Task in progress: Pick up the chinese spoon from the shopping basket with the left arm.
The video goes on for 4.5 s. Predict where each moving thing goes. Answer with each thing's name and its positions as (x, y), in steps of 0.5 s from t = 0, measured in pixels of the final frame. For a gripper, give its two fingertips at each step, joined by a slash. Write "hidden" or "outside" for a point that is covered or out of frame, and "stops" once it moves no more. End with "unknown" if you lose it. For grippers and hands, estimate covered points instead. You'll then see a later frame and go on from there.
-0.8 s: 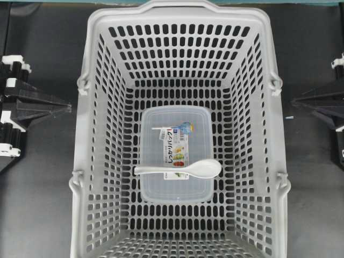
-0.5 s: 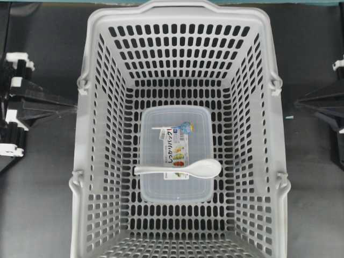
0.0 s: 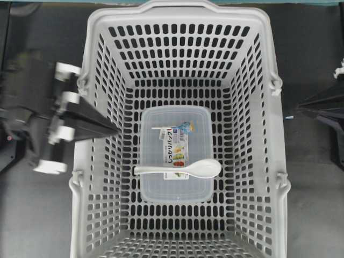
white chinese spoon: (182, 169) (182, 169) (182, 169) (182, 169) (182, 163) (184, 155) (187, 150) stops
robot's left gripper: (121, 131)/(120, 135) (163, 133)/(160, 167) (178, 152)/(176, 190) (171, 156)/(170, 187) (170, 164)/(170, 173) (177, 149)/(177, 160) (180, 147)/(180, 158) stops
robot's right gripper: (310, 113)/(308, 105) (318, 132)/(310, 86) (321, 131)/(313, 85) (320, 131)/(313, 85) (320, 131)/(312, 86) (321, 131)/(313, 85) stops

